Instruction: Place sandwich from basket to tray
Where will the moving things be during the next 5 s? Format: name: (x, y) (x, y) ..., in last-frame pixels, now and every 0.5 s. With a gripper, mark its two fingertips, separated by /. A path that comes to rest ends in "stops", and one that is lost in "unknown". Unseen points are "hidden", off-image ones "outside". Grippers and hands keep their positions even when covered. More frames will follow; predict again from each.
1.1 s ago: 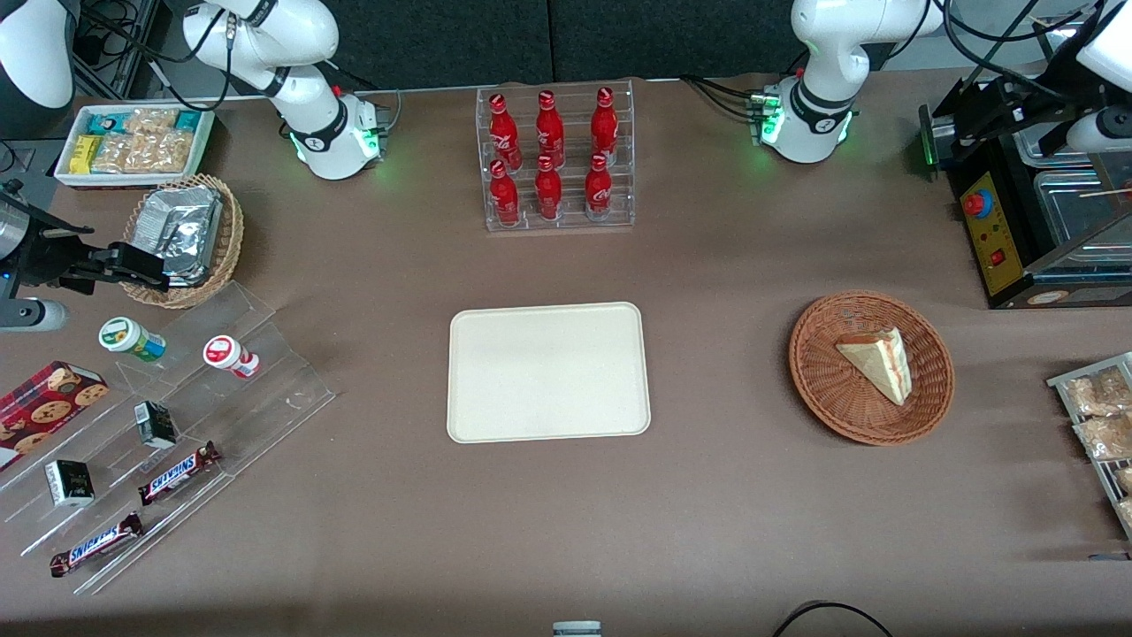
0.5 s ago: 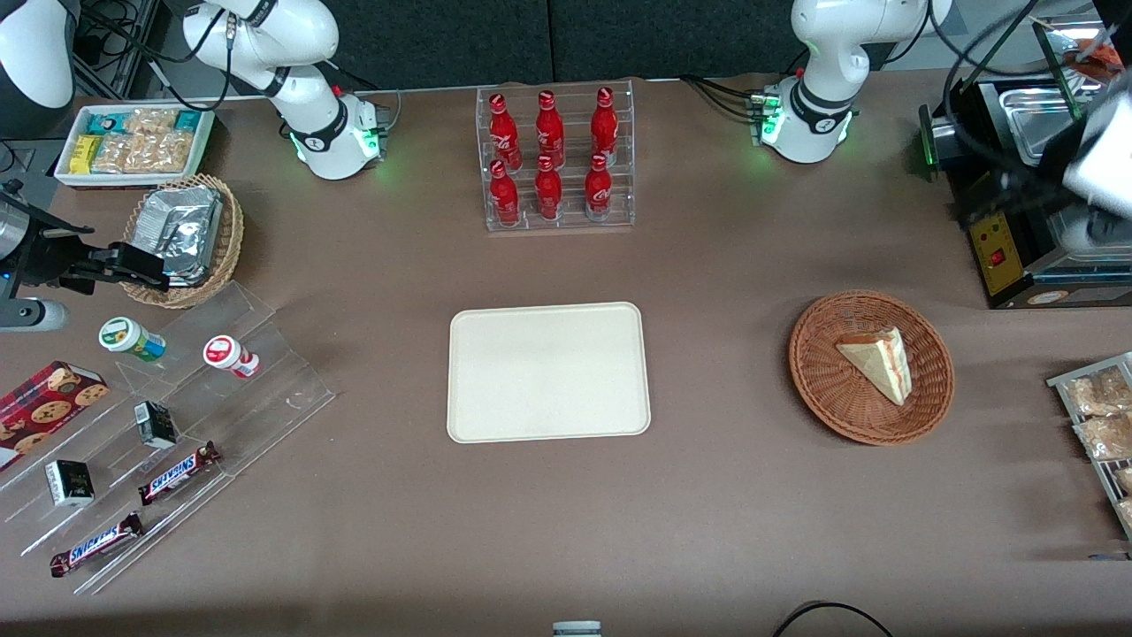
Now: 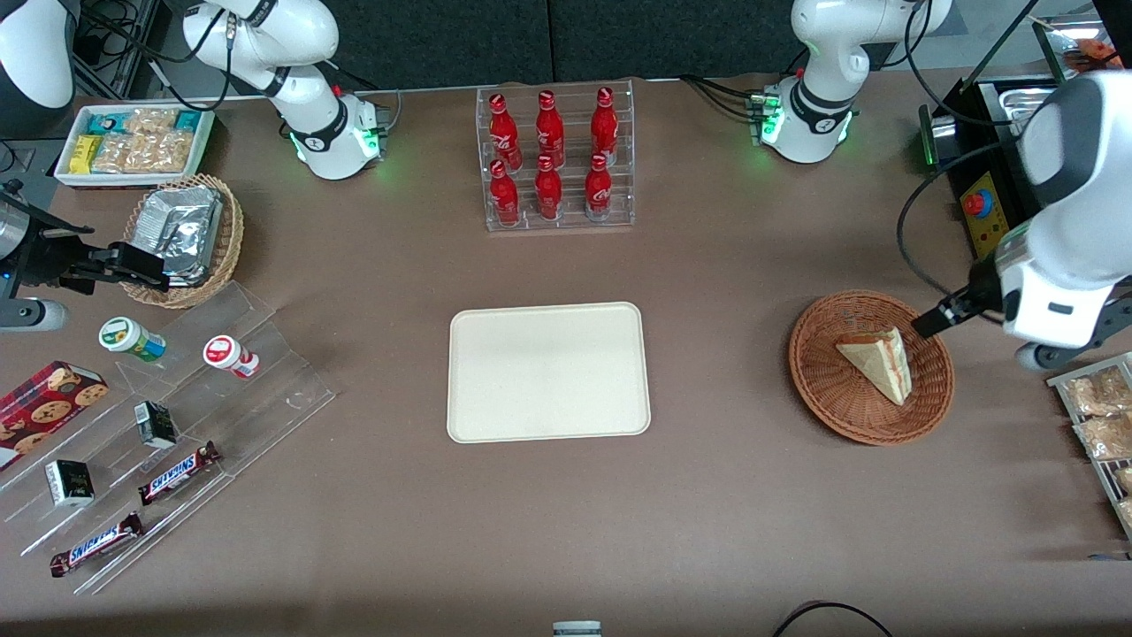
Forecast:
triangular sandwich: (881, 363) (881, 363) (881, 363) (881, 363) (881, 363) (885, 367) (878, 342) (776, 318) (649, 331) (594, 362) (579, 368)
gripper: (918, 329)/(971, 297) (902, 364)/(939, 330) (884, 354)/(914, 322) (880, 355)/(909, 324) (868, 359)/(896, 331) (879, 357)/(889, 346) (877, 324)/(884, 317) (774, 289)/(784, 285) (641, 297)/(650, 296) (585, 340)/(594, 339) (572, 350)/(581, 348)

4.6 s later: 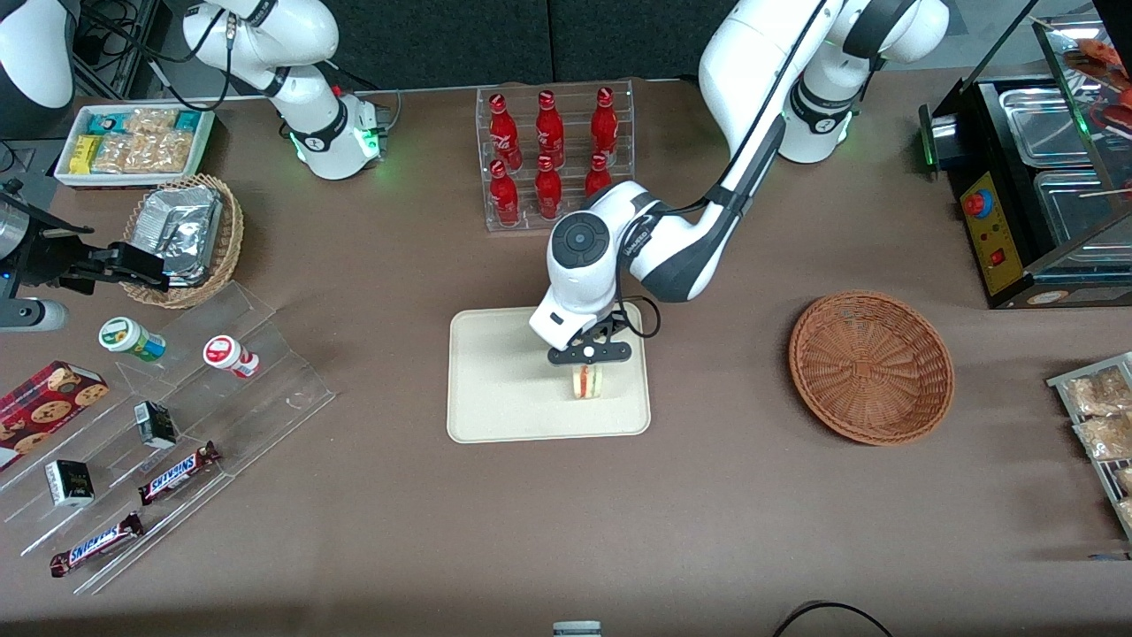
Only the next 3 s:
gripper: (584, 341)/(593, 340) (571, 351)/(580, 349) (562, 353)/(585, 351) (550, 336)/(602, 329) (617, 300)/(678, 281) (813, 269)/(883, 249) (986, 232)/(1061, 219)

